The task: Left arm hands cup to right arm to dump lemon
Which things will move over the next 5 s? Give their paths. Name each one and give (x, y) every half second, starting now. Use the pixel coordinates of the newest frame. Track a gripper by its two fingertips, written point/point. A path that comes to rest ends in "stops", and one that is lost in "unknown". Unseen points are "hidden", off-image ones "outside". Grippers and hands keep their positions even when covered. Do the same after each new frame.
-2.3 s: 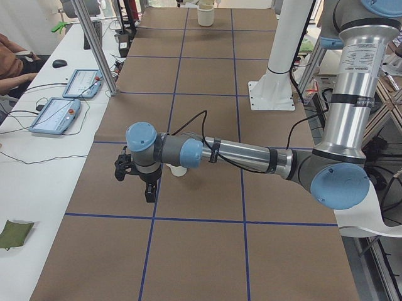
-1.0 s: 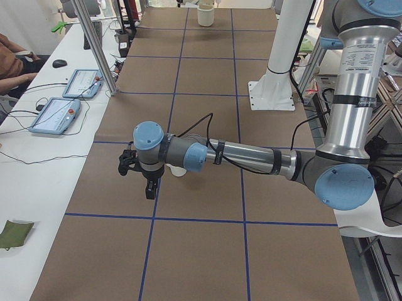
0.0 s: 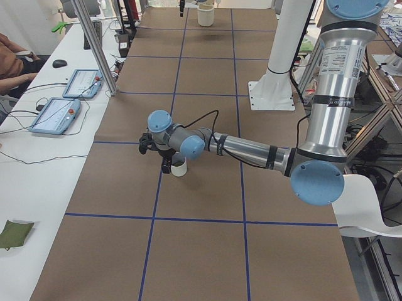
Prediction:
white cup with handle: (178, 166) (178, 166) (178, 166) (182, 155) (176, 118) (171, 92) (169, 82) (166, 72) (168, 66) (172, 63) (176, 61)
robot's left gripper: (169, 171)/(173, 154) (175, 175)/(179, 158) (178, 178)/(180, 166) (180, 159)/(180, 158) (173, 120)/(173, 119) (175, 89)/(175, 89) (172, 76)/(172, 76) (170, 71)/(170, 70) (174, 65)/(174, 65) (178, 62)/(178, 61) (185, 59)/(184, 59)
robot's right gripper: (181, 17)/(182, 13) (182, 21)/(182, 17) (182, 23)/(182, 19) (180, 25)/(180, 21) (176, 32)/(177, 28) (176, 48)/(178, 43) (182, 60)/(183, 55) (189, 65)/(187, 58) stops

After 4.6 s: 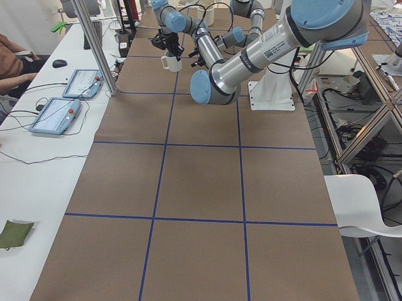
white cup with handle: (173, 62) (177, 61) (181, 60) (184, 60) (186, 59) (187, 58) (187, 58) (188, 57) (185, 46) (187, 28) (191, 11)
robot's left gripper: (179, 61)/(179, 61) (186, 59)/(186, 59) (188, 59)/(188, 59) (191, 59)/(191, 59) (193, 59)/(193, 59) (194, 59)/(193, 59) (196, 59)/(192, 57) (189, 51)/(178, 44) (180, 57)/(170, 49) (178, 68)/(168, 60) (176, 71)/(166, 63)
robot's right gripper: (191, 65)/(189, 56) (191, 65)/(189, 57) (191, 65)/(189, 57) (191, 65)/(189, 57) (190, 65)/(188, 57) (190, 66)/(188, 58) (190, 66)/(188, 58) (190, 65)/(188, 58) (187, 56)/(185, 49) (182, 33)/(182, 28) (193, 17)/(193, 13)

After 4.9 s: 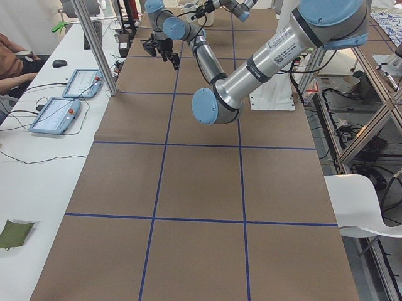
white cup with handle: (190, 12) (198, 6) (202, 3) (204, 2) (205, 1) (205, 1) (206, 1) (206, 1) (206, 1) (201, 4) (193, 9)
robot's right gripper: (191, 19)/(190, 15) (199, 10)/(200, 9) (203, 1)/(205, 4) outside/(203, 3) outside/(202, 4) outside/(203, 2) outside outside outside outside/(197, 0) outside/(187, 9)

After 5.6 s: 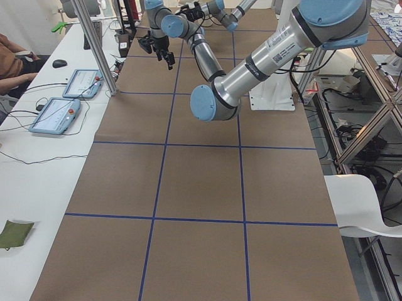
white cup with handle: (183, 16) (178, 35) (178, 49) (179, 58) (180, 61) (180, 61) (180, 61) (180, 61) (179, 60) stops
robot's left gripper: (170, 70)/(161, 62) (170, 69)/(161, 60) (171, 61)/(163, 52) (171, 57)/(163, 49) (180, 58)/(173, 51) (184, 59)/(178, 53) (184, 59)/(179, 54) (186, 59)/(181, 55) stops
robot's right gripper: (175, 15)/(180, 26) (172, 35)/(176, 42) (177, 56)/(179, 55) (181, 66)/(180, 60) (181, 70)/(180, 62) (181, 68)/(180, 61) (181, 67)/(180, 61) stops

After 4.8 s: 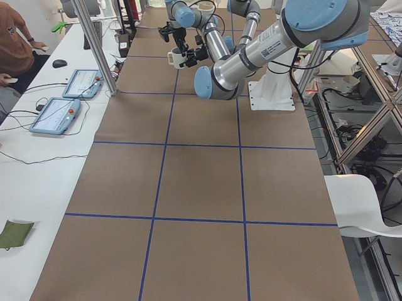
white cup with handle: (178, 59) (179, 57) (179, 55) (174, 48) (180, 77) (186, 105) (190, 132) (194, 158) (197, 164) (200, 167) (203, 170)
robot's left gripper: (184, 57)/(183, 56) (184, 56)/(184, 56) (184, 53)/(184, 53) (179, 48)/(179, 47) (182, 67)/(182, 67) (188, 106)/(188, 105) (187, 135)/(187, 134) (193, 161)/(193, 160) (200, 170)/(201, 169) (201, 170)/(201, 169) (190, 173)/(192, 160)
robot's right gripper: (179, 65)/(178, 59) (179, 66)/(179, 59) (182, 69)/(181, 62) (184, 71)/(182, 63) (181, 65)/(180, 58) (174, 59)/(173, 52) (172, 48)/(171, 42) (175, 39)/(173, 34) (175, 33)/(173, 29) (175, 31)/(174, 28) (177, 24)/(175, 21)

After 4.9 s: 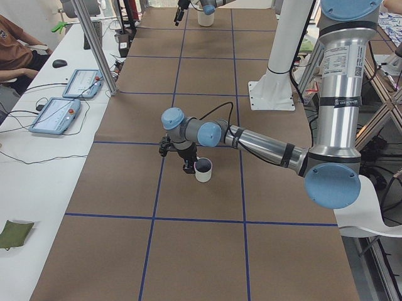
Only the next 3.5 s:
robot's left gripper: (193, 173)/(195, 162) (180, 176)/(184, 158) (175, 179)/(181, 160) (169, 191)/(176, 172) (165, 197)/(171, 177) (165, 199)/(171, 179) stops
robot's right gripper: (176, 26)/(175, 22) (182, 22)/(180, 17) (185, 16)/(183, 11) (191, 5)/(189, 0) outside stops

